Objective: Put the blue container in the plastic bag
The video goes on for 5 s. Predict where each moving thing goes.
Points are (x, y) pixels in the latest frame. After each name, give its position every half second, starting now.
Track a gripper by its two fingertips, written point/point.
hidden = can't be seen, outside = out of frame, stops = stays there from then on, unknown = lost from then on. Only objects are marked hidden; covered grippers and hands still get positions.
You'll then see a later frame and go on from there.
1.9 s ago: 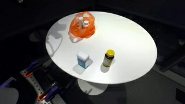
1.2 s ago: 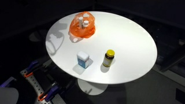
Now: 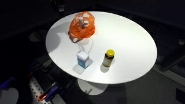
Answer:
blue container with white lid: (83, 60) (83, 60) (83, 60) (83, 60) (83, 60) (83, 60) (83, 60) (83, 60) (85, 59) (84, 48) (82, 32)
black robot gripper: (55, 11)/(62, 16) (64, 21)/(71, 27) (67, 25)/(75, 32) (71, 31)/(79, 39) (75, 41)/(84, 50) (76, 49)/(85, 57) (77, 53)/(87, 61) (80, 56)/(88, 63) (81, 55)/(88, 61) (79, 44)/(86, 49) (76, 29)/(84, 33)

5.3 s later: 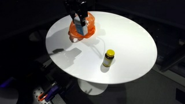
blue container with white lid: (81, 26) (81, 25) (82, 20) (82, 18) (81, 19) (79, 21) (80, 25) (81, 28) (80, 30) (79, 33) (78, 34)
black robot gripper: (75, 22)/(83, 26) (75, 22)/(84, 25) (76, 18)/(85, 20) (77, 17)/(86, 18) (76, 18)/(85, 19) (74, 21)/(83, 21) (76, 25)/(85, 26) (77, 27)/(86, 29) (76, 25)/(87, 27) (74, 21)/(86, 24) (71, 17)/(83, 21)

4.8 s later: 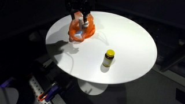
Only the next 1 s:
black robot gripper: (73, 19)/(85, 22) (68, 14)/(78, 18) (63, 9)/(72, 14)

